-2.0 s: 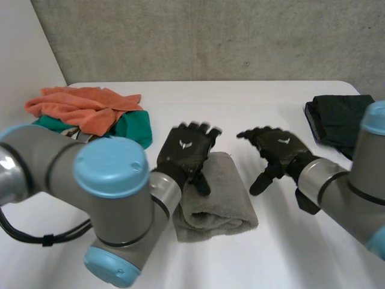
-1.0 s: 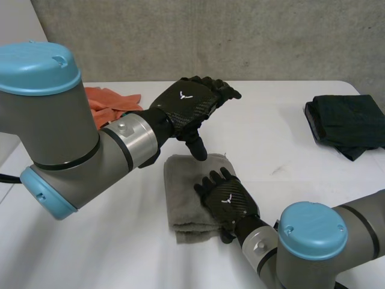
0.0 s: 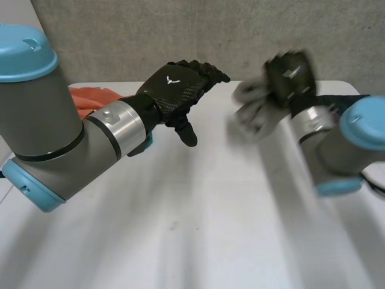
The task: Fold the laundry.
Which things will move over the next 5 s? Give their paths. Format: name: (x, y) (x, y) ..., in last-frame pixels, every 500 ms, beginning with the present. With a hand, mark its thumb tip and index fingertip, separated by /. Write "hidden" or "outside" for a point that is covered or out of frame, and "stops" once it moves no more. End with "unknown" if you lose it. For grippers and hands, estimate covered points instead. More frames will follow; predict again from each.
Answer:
grey towel: (265, 107) (332, 106) (359, 106) stops
orange towel: (84, 108) (84, 108) (84, 108) (85, 108) (100, 101) (163, 115) (212, 182) (212, 181) (213, 175) (222, 159) (214, 152)
left robot hand: (192, 144)/(229, 80) (195, 149)/(231, 86) (177, 139)/(210, 75) (81, 97)/(92, 46) (100, 97)/(107, 73) (157, 87)/(170, 50) (179, 171)/(198, 120) (177, 227)/(192, 196) (170, 194)/(179, 178) (124, 144)/(131, 131) (122, 132)/(129, 118)
right robot hand: (274, 104)/(265, 77) (353, 109)/(344, 82) outside (296, 138)/(270, 85) (298, 196)/(265, 145) (310, 178)/(284, 122) (305, 194)/(283, 141) (293, 210)/(272, 178) (304, 180)/(294, 166) (357, 122)/(348, 108) (338, 93)/(330, 56)

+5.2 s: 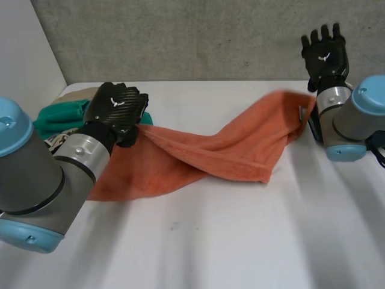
orange towel: (206, 152) (217, 133) (228, 113) (223, 108) (217, 92) (205, 125) (197, 152) (196, 150) (196, 146) (199, 121) (205, 80)
left robot hand: (133, 137)/(140, 123) (127, 109)/(132, 94) (121, 80)/(124, 66) (125, 62)/(131, 49) (124, 78)/(131, 63) (125, 150)/(132, 133) (120, 194)/(126, 178) (112, 185)/(117, 169) (105, 162)/(110, 148) (94, 114)/(100, 102) (79, 48)/(86, 39)
right robot hand: (311, 90)/(304, 37) (329, 77)/(322, 42) (347, 64)/(340, 47) (331, 57)/(325, 41) (316, 70)/(309, 53) (297, 140)/(289, 126) (292, 178)/(283, 166) (291, 180)/(284, 164) (283, 185)/(278, 163) (305, 136)/(300, 118) (347, 51)/(340, 44)

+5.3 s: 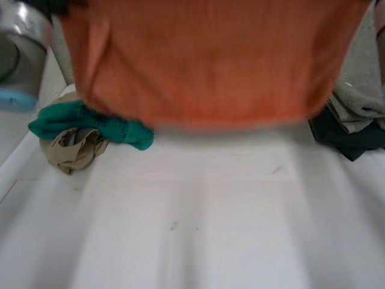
orange towel: (208, 55) (205, 89) (208, 154) (204, 152) (209, 176) (216, 187) (218, 177) (219, 175) stops
left robot hand: (70, 8)/(78, 1) (81, 103)/(88, 88) (94, 190)/(105, 170) (77, 187)/(88, 168) (71, 206)/(83, 187) (86, 193)/(102, 164) (111, 147)/(131, 103) (120, 149)/(141, 105) (127, 134)/(140, 91) (130, 140)/(144, 98) (133, 149)/(149, 108)
right robot hand: (372, 0)/(364, 0) (325, 102)/(317, 89) (330, 170)/(324, 157) (334, 173)/(326, 160) (363, 195)/(351, 183) (368, 184)/(353, 161) (346, 144)/(329, 100) (318, 153)/(297, 110) (319, 126)/(307, 83) (297, 135)/(288, 93) (276, 150)/(267, 109)

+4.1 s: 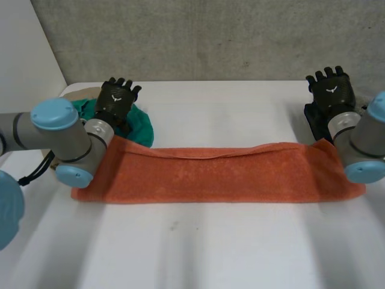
orange towel: (219, 174) (219, 174) (225, 175) (239, 176) (254, 178) (252, 179) (238, 180) (224, 182) (221, 182) stops
left robot hand: (128, 131)/(140, 88) (131, 142)/(145, 100) (133, 150)/(149, 107) (136, 155)/(153, 106) (139, 160)/(156, 105) (149, 170)/(167, 115) (164, 181)/(182, 133) (179, 193)/(197, 151) (177, 198)/(193, 161) (169, 200)/(184, 169) (160, 204)/(173, 177)
right robot hand: (319, 120)/(309, 78) (292, 139)/(283, 97) (276, 150)/(267, 109) outside outside outside outside (286, 218)/(260, 166) (287, 219)/(262, 166) (288, 221)/(265, 167) (286, 222)/(266, 170)

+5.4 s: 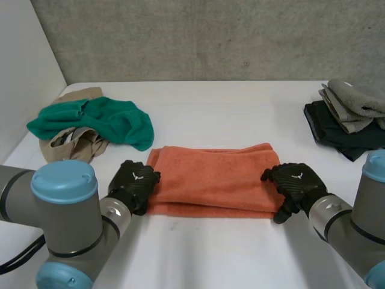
grey towel: (359, 106) (359, 106) (359, 106) (359, 106) (359, 106) (359, 106) (359, 106) (358, 107) (358, 110) stops
orange towel: (214, 182) (230, 185) (213, 187) (205, 188) (202, 188) (200, 187) (198, 181) (209, 162) (286, 130) (363, 98) (363, 97)
left robot hand: (143, 211)/(156, 184) (139, 190)/(150, 158) (166, 161)/(178, 116) (180, 188)/(186, 143) (189, 192)/(203, 148) (199, 165)/(228, 115) (197, 164)/(224, 115) (193, 160)/(220, 110) (190, 152)/(217, 100) (186, 143)/(214, 90) (140, 131)/(162, 85)
right robot hand: (277, 220)/(262, 179) (298, 181)/(280, 155) (248, 180)/(230, 126) (227, 201)/(210, 146) (225, 224)/(202, 173) (221, 230)/(192, 180) (215, 207)/(196, 174) (230, 187)/(214, 160) (304, 154)/(296, 126) (378, 121)/(378, 93) (333, 136)/(321, 98)

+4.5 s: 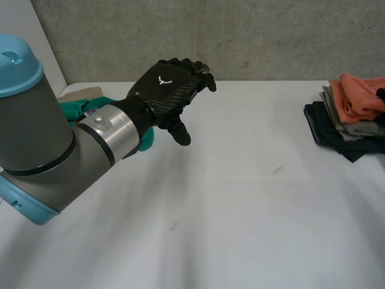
green towel: (93, 122) (93, 122) (93, 122) (94, 122) (136, 106) (188, 133) (227, 195) (227, 195) (227, 195) (227, 195) (243, 110)
beige shorts: (75, 132) (75, 132) (75, 132) (76, 132) (79, 132) (81, 130) (81, 128) (75, 127) (65, 129) stops
left robot hand: (186, 143)/(214, 90) (140, 131)/(162, 85) (93, 119)/(111, 81) (93, 125)/(104, 102) (145, 93)/(155, 75) (149, 94)/(164, 64) (112, 140)/(131, 93) (93, 142)/(104, 115) (118, 146)/(141, 99) (213, 210)/(240, 184) (196, 57)/(208, 35)
right robot hand: (378, 121)/(378, 93) (333, 136)/(321, 98) (288, 151)/(263, 103) (271, 182)/(241, 131) (280, 189)/(251, 137) (282, 188)/(254, 133) (277, 195)/(248, 140) (289, 201)/(258, 145) (317, 209)/(280, 153) (327, 250)/(291, 196) (328, 108)/(312, 84)

